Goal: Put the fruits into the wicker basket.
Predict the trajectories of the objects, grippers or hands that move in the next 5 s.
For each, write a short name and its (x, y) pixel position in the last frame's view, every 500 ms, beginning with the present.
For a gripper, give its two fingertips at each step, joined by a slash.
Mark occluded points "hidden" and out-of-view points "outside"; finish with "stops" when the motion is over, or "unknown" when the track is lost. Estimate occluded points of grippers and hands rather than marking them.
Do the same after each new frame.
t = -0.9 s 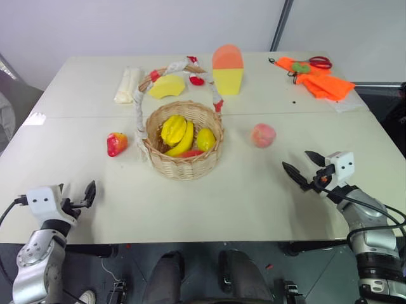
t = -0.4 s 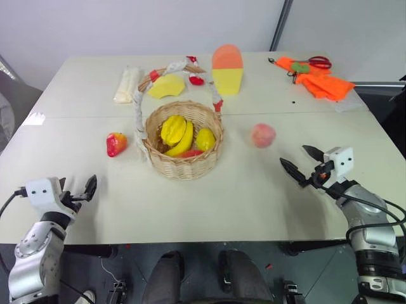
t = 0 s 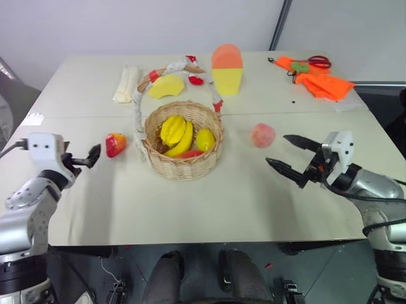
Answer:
red and yellow fruit: (116, 144) (116, 144) (117, 143) (153, 128) (182, 125) (199, 122) (199, 122) (196, 122) (194, 121) (193, 121) (235, 107)
pink peach: (263, 136) (263, 136) (263, 136) (263, 136) (263, 136) (263, 136) (263, 136) (211, 132) (197, 134) (183, 136) (204, 105)
wicker basket: (182, 132) (182, 132) (182, 132) (182, 132) (182, 132) (182, 132) (182, 132) (182, 132) (182, 132) (182, 132) (219, 101)
yellow starfruit: (173, 129) (173, 129) (173, 129) (173, 129) (173, 129) (173, 129) (173, 129) (173, 129) (170, 129) (167, 129) (203, 99)
yellow banana: (183, 142) (183, 142) (183, 142) (183, 142) (183, 142) (183, 142) (183, 142) (183, 142) (180, 142) (178, 142) (216, 115)
yellow lemon: (206, 139) (206, 139) (206, 139) (206, 139) (206, 139) (206, 139) (206, 139) (206, 139) (206, 139) (206, 139) (235, 122)
left gripper: (69, 141)/(100, 144) (99, 135)/(125, 140) (108, 135)/(128, 141) (149, 122)/(165, 136) (172, 116)/(192, 136) (171, 137)/(190, 161) (166, 139)/(185, 162) (137, 141)/(157, 162) (138, 136)/(159, 157) (138, 131)/(160, 152) (140, 131)/(162, 152)
right gripper: (265, 158)/(283, 136) (228, 170)/(240, 136) (219, 173)/(229, 135) (224, 171)/(235, 134) (231, 157)/(246, 128) (246, 129)/(268, 118) (256, 127)/(266, 123) (200, 129)/(209, 113) (199, 118)/(213, 103) (198, 107)/(218, 94) (252, 84)/(263, 80)

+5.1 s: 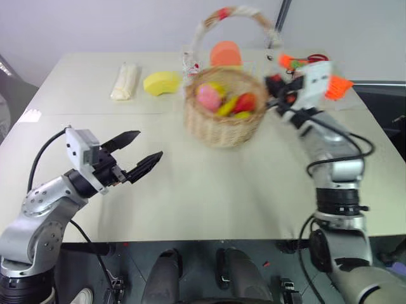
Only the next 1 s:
red and yellow fruit: (246, 104) (306, 114) (303, 113)
pink peach: (209, 98) (291, 101) (289, 103)
wicker basket: (228, 94) (291, 99) (287, 99)
yellow starfruit: (213, 92) (283, 97) (278, 99)
yellow banana: (225, 108) (275, 111) (272, 112)
left gripper: (140, 131)/(162, 151) (157, 127)/(178, 149) (141, 141)/(162, 158)
right gripper: (265, 79)/(274, 76) (318, 87)/(331, 89) (310, 136)/(339, 127)

